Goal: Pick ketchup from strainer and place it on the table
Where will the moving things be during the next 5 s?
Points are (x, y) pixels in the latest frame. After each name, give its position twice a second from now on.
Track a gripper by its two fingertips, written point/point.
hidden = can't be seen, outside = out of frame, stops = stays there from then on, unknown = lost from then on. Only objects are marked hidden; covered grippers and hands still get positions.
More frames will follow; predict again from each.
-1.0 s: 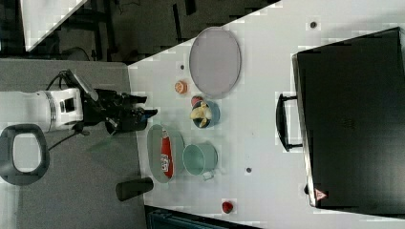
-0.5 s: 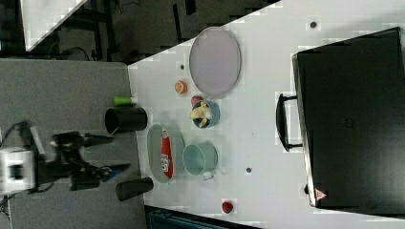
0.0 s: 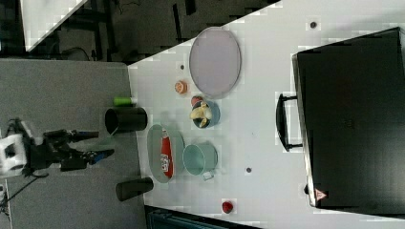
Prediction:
red ketchup bottle: (166, 156) (166, 156) (166, 156) (166, 156) (166, 156) (166, 155) (166, 152) (152, 153) (132, 155) (140, 134) (152, 109)
black robot gripper: (99, 135)/(115, 151) (109, 145)/(122, 154) (119, 155)/(129, 158) (138, 163)/(146, 163) (163, 169)/(170, 170) (167, 166)/(173, 166) (167, 160)/(172, 161) (152, 163)/(157, 163) (131, 165)/(137, 165) (138, 145)/(144, 147) (149, 120)/(156, 124)

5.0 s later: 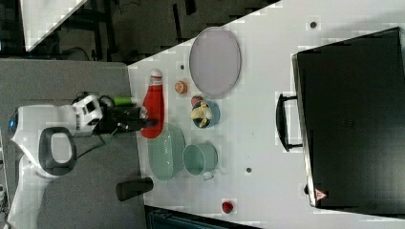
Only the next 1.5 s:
red ketchup bottle: (153, 107) (191, 99) (222, 116) (243, 124)
black robot gripper: (150, 118)/(157, 122) (188, 114)/(194, 118) (219, 130)/(225, 133) (237, 138)/(242, 141)

